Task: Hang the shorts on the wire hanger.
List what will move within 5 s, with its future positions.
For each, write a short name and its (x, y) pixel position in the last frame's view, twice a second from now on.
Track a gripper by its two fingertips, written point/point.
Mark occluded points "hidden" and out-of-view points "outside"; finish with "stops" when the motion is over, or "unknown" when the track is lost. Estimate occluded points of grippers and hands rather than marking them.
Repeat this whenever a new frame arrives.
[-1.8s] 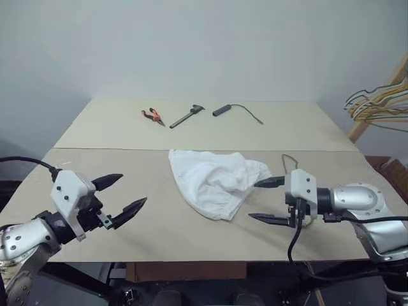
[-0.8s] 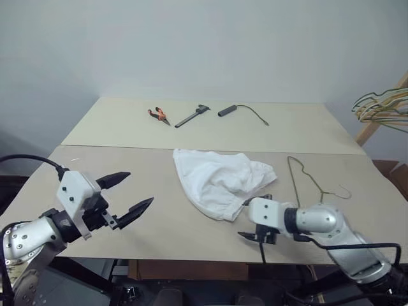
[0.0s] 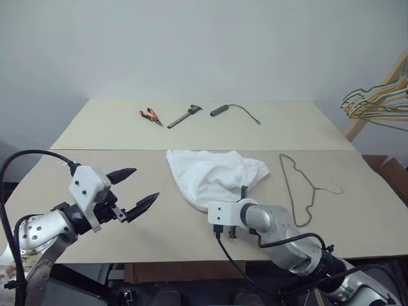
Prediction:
white shorts: (215, 180) (222, 187) (224, 190) (226, 187) (209, 164) (178, 13) (200, 142) (190, 144) (183, 163) (181, 186) (182, 193)
green wire hanger: (303, 187) (294, 184) (291, 182) (289, 182) (286, 180) (288, 180) (282, 175) (280, 175) (279, 176) (279, 178) (284, 179)
left gripper: (136, 169)/(159, 193) (152, 176)/(164, 202) (172, 170)/(177, 195) (184, 175)/(185, 183) (160, 154)/(161, 158) outside (150, 119)/(152, 122) (138, 124)/(139, 128) (135, 167)/(136, 171) (134, 204)/(135, 207) (128, 212)/(129, 216)
right gripper: (220, 208)/(219, 212) (251, 209)/(252, 214) (262, 209)/(264, 215) (263, 207)/(264, 213) (253, 157)/(254, 162) (241, 0)/(239, 4) (249, 119)/(249, 124) (239, 122)/(239, 128) (235, 151)/(236, 157) (234, 189)/(236, 194) (235, 202)/(237, 208)

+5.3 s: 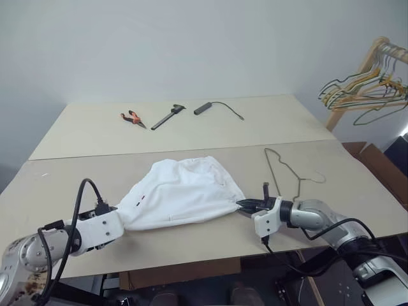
white shorts: (183, 194) (183, 195) (183, 193) (171, 76) (183, 104) (193, 155) (193, 187) (193, 201) (193, 207) (190, 208) (190, 209)
green wire hanger: (289, 180) (288, 179) (288, 178) (286, 177) (282, 174) (277, 173) (278, 175) (279, 177) (282, 178) (281, 178) (277, 174)
left gripper: (124, 215)/(126, 219) (124, 220)/(125, 224) (126, 215)/(126, 219) (78, 0)/(80, 4) outside (142, 165)/(142, 170) (141, 240)/(141, 245) (135, 243)/(134, 261) (137, 208)/(138, 239) (174, 145)/(189, 166) (177, 144)/(191, 165)
right gripper: (236, 202)/(238, 208) (238, 200)/(241, 206) (241, 198)/(243, 203) (239, 25)/(238, 30) outside (244, 160)/(245, 166) (247, 197)/(250, 203) (258, 206)/(259, 223) (276, 204)/(274, 230) (286, 194)/(283, 204) (284, 194)/(282, 200)

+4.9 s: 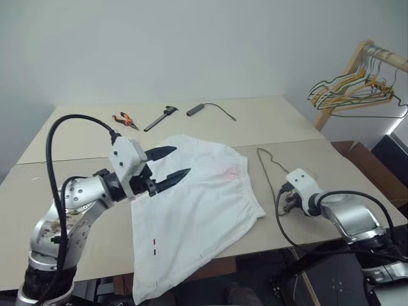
white shorts: (191, 208) (183, 211) (178, 212) (177, 212) (176, 211) (181, 210) (186, 208) (192, 207) (188, 209) stops
green wire hanger: (282, 179) (256, 153) (235, 135) (222, 139) (208, 143) (226, 153) (245, 163) (286, 175) (294, 185) (292, 184) (288, 187)
left gripper: (177, 148)/(191, 169) (180, 131)/(192, 150) (187, 137)/(194, 155) (183, 152)/(187, 162) (178, 166)/(180, 170) (174, 162)/(177, 172) (165, 156)/(170, 174) (156, 152)/(166, 178) (175, 161)/(183, 192) (176, 164)/(183, 195) (174, 170)/(180, 201)
right gripper: (286, 202)/(284, 208) (278, 163)/(277, 167) (270, 135)/(270, 141) (268, 140)/(266, 154) (266, 144)/(263, 168) (266, 159)/(262, 176) (271, 179)/(269, 187) (298, 208)/(298, 211) (297, 221)/(297, 224) (296, 219)/(296, 221) (295, 222)/(296, 225)

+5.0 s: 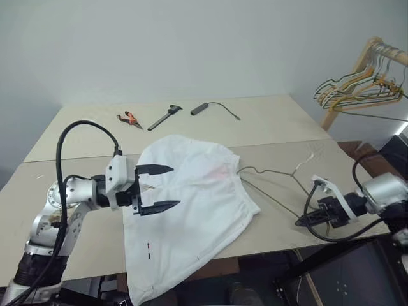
white shorts: (186, 208) (186, 208) (188, 207) (192, 205) (195, 203) (195, 200) (187, 190) (168, 210) stops
green wire hanger: (288, 187) (290, 190) (280, 182) (263, 172) (258, 161) (255, 152) (222, 135) (201, 151) (202, 150) (193, 137) (195, 136)
left gripper: (174, 170)/(180, 201) (171, 175)/(179, 207) (169, 177)/(178, 209) (167, 178)/(176, 211) (164, 175)/(175, 208) (166, 164)/(177, 198) (161, 129)/(173, 164) (162, 145)/(159, 173) (159, 157)/(159, 161) stops
right gripper: (295, 222)/(296, 225) (305, 233)/(305, 235) (295, 222)/(295, 224) (273, 206)/(274, 209) (263, 191)/(263, 194) (258, 181)/(259, 184) (246, 164)/(246, 168) (232, 175)/(232, 179) (234, 170)/(234, 174) (286, 169)/(270, 182) (203, 185)/(205, 188)

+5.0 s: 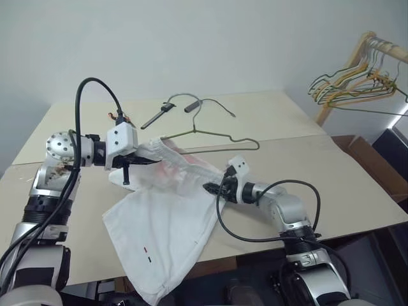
white shorts: (166, 211) (194, 212) (203, 208) (206, 207) (205, 207) (204, 207) (206, 204) (207, 201) (209, 200) (211, 202) (221, 207)
green wire hanger: (195, 136) (184, 163) (194, 172) (203, 166) (205, 166) (201, 167) (200, 164) (199, 161) (200, 160) (205, 161) (221, 159)
left gripper: (160, 158)/(161, 161) (150, 179)/(151, 182) (159, 183)/(161, 185) (167, 176)/(168, 178) (168, 177)/(169, 179) (165, 177)/(166, 180) (165, 176)/(166, 178) (165, 174)/(166, 177) (165, 174)/(166, 176) (168, 174)/(170, 177) (169, 160)/(173, 168)
right gripper: (203, 185)/(205, 188) (245, 173)/(245, 177) (249, 161)/(238, 171) (256, 155)/(245, 177) (246, 161)/(240, 178) (248, 170)/(246, 174) (251, 163)/(248, 171) (252, 159)/(248, 174) (246, 161)/(242, 179) (236, 168)/(232, 182) (250, 182)/(248, 186)

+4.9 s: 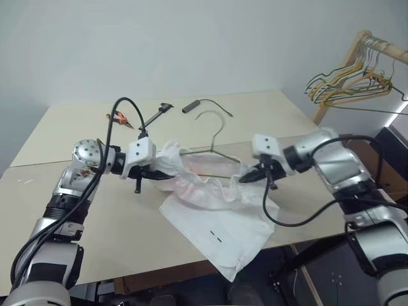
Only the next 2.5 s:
white shorts: (215, 206) (245, 210) (314, 190) (367, 176) (369, 195) (366, 201)
green wire hanger: (209, 159) (271, 157) (370, 150) hidden hidden hidden
left gripper: (173, 173)/(175, 177) (153, 105)/(167, 132) (195, 85)/(211, 112) (202, 81)/(215, 108) (198, 87)/(212, 116) (193, 87)/(208, 117)
right gripper: (240, 178)/(238, 182) (287, 198)/(287, 201) (355, 196)/(356, 200) outside (403, 166)/(404, 170) (402, 147)/(403, 152)

